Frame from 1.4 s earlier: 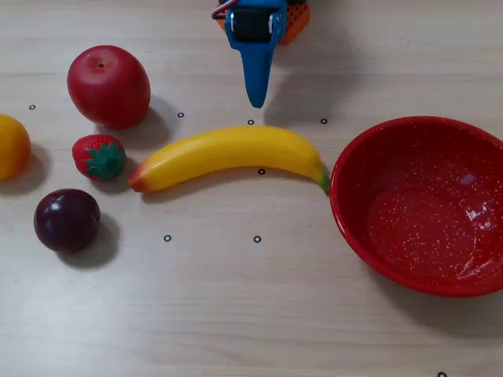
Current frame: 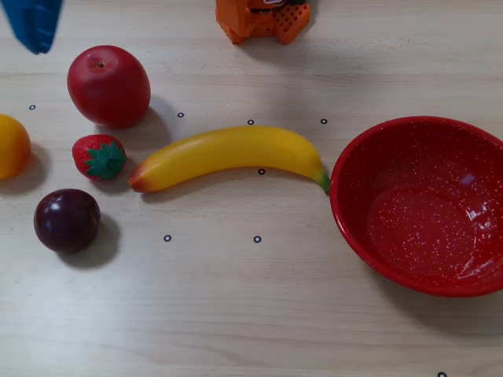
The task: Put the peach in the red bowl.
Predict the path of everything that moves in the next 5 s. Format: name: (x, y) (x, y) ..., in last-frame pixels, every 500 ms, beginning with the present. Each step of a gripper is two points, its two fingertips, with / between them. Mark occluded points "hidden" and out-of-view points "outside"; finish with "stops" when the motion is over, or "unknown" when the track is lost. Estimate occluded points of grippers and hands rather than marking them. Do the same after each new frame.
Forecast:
yellow-orange peach: (2, 147) (1, 145) (1, 144) (1, 143) (1, 145) (2, 144) (34, 85) (277, 30) (409, 101) (398, 173) (398, 187)
blue robot gripper: (36, 53)/(45, 52) (23, 74)/(35, 71) (10, 95)/(25, 90) (0, 118)/(16, 110) (0, 153)/(11, 135) (0, 158)/(13, 139) (17, 100)/(44, 79) (293, 43)/(277, 23) (445, 130)/(396, 95) (435, 175)/(391, 134) (342, 67)/(323, 49)

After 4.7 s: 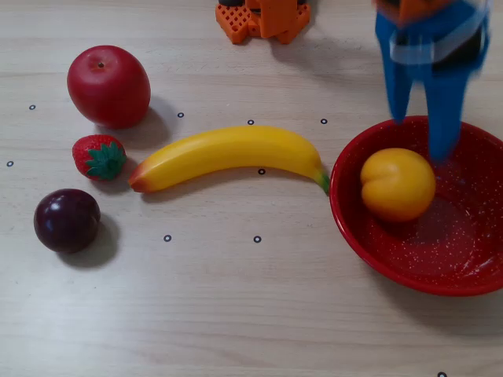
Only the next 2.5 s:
blue robot gripper: (439, 161)/(398, 122) (277, 5)/(273, 0) (232, 28)/(234, 22) (236, 59)/(238, 53) (241, 89)/(242, 83) (244, 113)/(245, 108)

